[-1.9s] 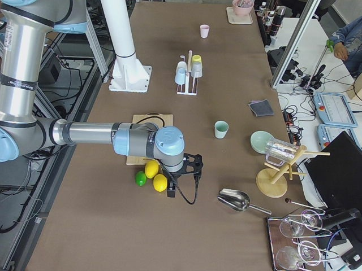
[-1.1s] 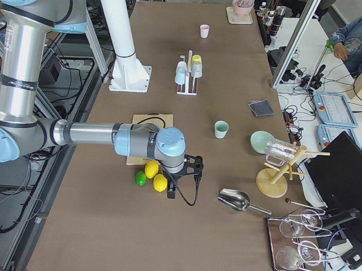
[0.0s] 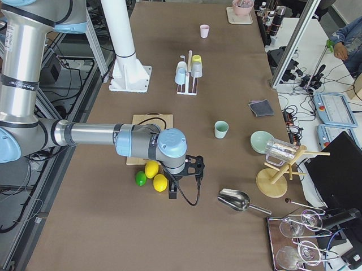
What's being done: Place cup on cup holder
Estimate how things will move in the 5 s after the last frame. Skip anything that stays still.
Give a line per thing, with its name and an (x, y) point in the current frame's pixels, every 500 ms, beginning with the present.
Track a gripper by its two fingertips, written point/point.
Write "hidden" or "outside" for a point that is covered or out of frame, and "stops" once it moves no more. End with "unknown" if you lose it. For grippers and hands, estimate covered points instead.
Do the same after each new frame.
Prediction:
robot's left gripper: outside outside outside outside outside outside outside (217, 11)/(216, 17) (218, 15)/(216, 21) (216, 13)/(214, 21) (212, 15)/(210, 22)
robot's right gripper: (176, 173)/(174, 194) (176, 173)/(175, 194) (177, 171)/(177, 192) (182, 165)/(183, 186) (188, 152)/(193, 170) (192, 133)/(200, 147) (194, 122)/(206, 131) (201, 118)/(213, 127) (206, 117)/(219, 123) (212, 115)/(226, 120) (214, 114)/(229, 117)

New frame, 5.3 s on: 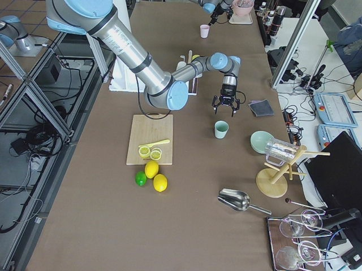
robot's left gripper: (210, 18)/(208, 25) (210, 23)/(208, 29) (213, 25)/(211, 30) (215, 27)/(213, 33) (211, 33)/(208, 38) (210, 32)/(207, 37) (210, 31)/(207, 36) (209, 31)/(205, 36) (207, 32)/(203, 37) (205, 32)/(201, 37) (204, 32)/(200, 36)
robot's right gripper: (216, 115)/(231, 117) (216, 119)/(231, 121) (214, 123)/(229, 125) (213, 125)/(227, 127) (211, 127)/(226, 130) (210, 129)/(224, 131) (209, 130)/(224, 132) (208, 132)/(223, 134) (207, 135)/(222, 138) (207, 138)/(222, 140) (207, 139)/(222, 141)

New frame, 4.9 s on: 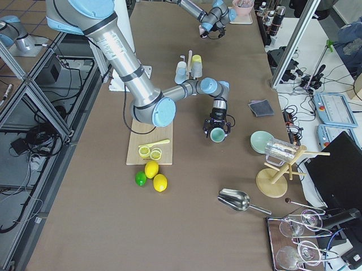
mint green cup: (217, 134) (217, 137) (216, 140) (218, 141) (224, 141) (224, 135) (223, 128) (222, 121) (221, 113) (222, 103) (222, 86)
pink cup: (203, 30) (203, 28) (204, 25) (208, 19) (215, 9) (221, 10) (223, 12) (220, 14) (218, 16) (212, 18) (200, 24)
robot's left gripper: (204, 32)/(200, 36) (203, 33)/(200, 36) (202, 30)/(199, 33) (208, 22)/(204, 25) (215, 12)/(210, 16) (221, 11)/(215, 16) (229, 14)/(223, 19) (233, 18)/(227, 23) (225, 18)/(218, 21) (220, 16)/(212, 19) (207, 22)/(199, 25)
robot's right gripper: (207, 139)/(222, 141) (208, 142)/(219, 144) (209, 142)/(220, 143) (210, 142)/(222, 143) (217, 142)/(229, 143) (220, 136)/(232, 139) (214, 123)/(225, 129) (212, 114)/(223, 120) (216, 109)/(227, 116) (217, 98)/(229, 104) (216, 78)/(229, 80)

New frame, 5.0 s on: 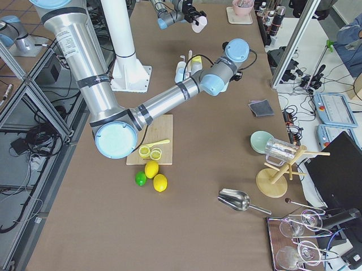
mint green cup: (222, 85) hidden (209, 63) (205, 65) (198, 69) (198, 69) (199, 70) (199, 70) (199, 71) (198, 72) (197, 75)
pink cup: (199, 24) (189, 29) (183, 35) (181, 40) (182, 44) (182, 47) (181, 50) (181, 52) (182, 54) (182, 55) (182, 58)
robot's left gripper: (206, 23)/(198, 25) (193, 25)/(186, 28) (188, 34)/(181, 37) (188, 38)/(180, 41) (189, 42)/(181, 46) (189, 46)/(182, 50) (189, 48)/(182, 52) (190, 50)/(182, 54) (190, 51)/(183, 55) (191, 52)/(184, 56) (193, 46)/(184, 53)
robot's right gripper: (216, 77)/(229, 80) (215, 68)/(228, 70) (208, 61)/(219, 63) (199, 56)/(210, 58) (194, 58)/(204, 61) (195, 59)/(205, 61) (197, 62)/(206, 65) (196, 65)/(206, 67) (196, 64)/(205, 67) stops

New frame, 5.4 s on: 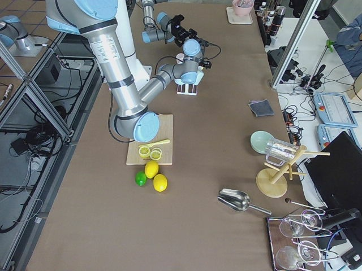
robot's left gripper: (199, 41)/(189, 49) (207, 44)/(197, 51) (211, 44)/(201, 51) (216, 46)/(206, 52) (223, 30)/(216, 37) (219, 15)/(216, 22) (207, 6)/(207, 13) outside/(198, 3) outside outside outside
robot's right gripper: (193, 64)/(206, 67) (193, 64)/(206, 67) (197, 68)/(210, 74) (207, 95)/(219, 104) (206, 133)/(216, 145) (202, 175)/(204, 193) (196, 187)/(192, 208) (196, 178)/(191, 198) stops

